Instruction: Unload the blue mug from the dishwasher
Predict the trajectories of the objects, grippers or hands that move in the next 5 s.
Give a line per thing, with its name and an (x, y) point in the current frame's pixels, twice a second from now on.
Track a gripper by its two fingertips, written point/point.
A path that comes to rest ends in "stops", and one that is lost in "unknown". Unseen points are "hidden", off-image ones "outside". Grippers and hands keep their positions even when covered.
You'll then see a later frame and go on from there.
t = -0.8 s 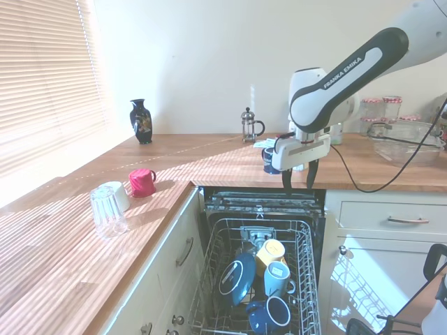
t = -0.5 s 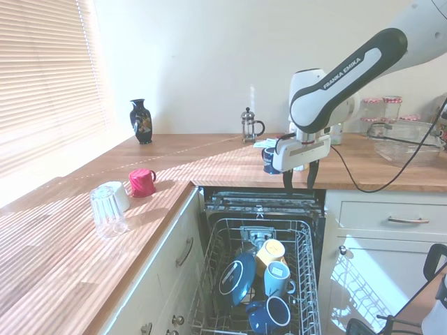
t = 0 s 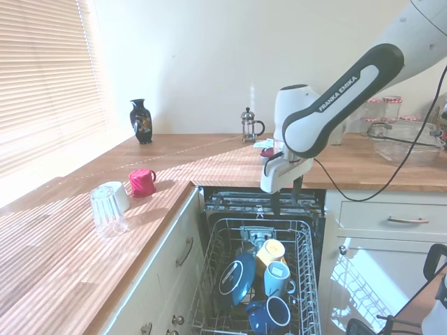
robot gripper: (277, 216)/(294, 204) (275, 241)/(286, 223) (274, 266)/(280, 243) (276, 288)/(281, 263) (272, 304)/(278, 278) (264, 319)/(270, 293) (261, 324)/(267, 300) (259, 326)/(265, 304) (258, 325)/(262, 310) (257, 320)/(260, 314) (260, 316)/(262, 312)

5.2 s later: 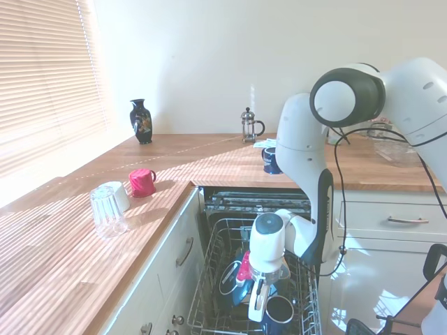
dark blue mug with white rim: (276, 315) (278, 315) (275, 308) (257, 285) (242, 233) (238, 186) (244, 162) (246, 163) (248, 163) stops
robot gripper: (261, 315)/(263, 311) (263, 313)/(265, 309) (258, 307)/(261, 304) (240, 283)/(243, 279) (226, 232)/(230, 229) (225, 183)/(229, 181) (231, 160)/(235, 158) (234, 161)/(238, 159) (237, 161)/(241, 159) stops

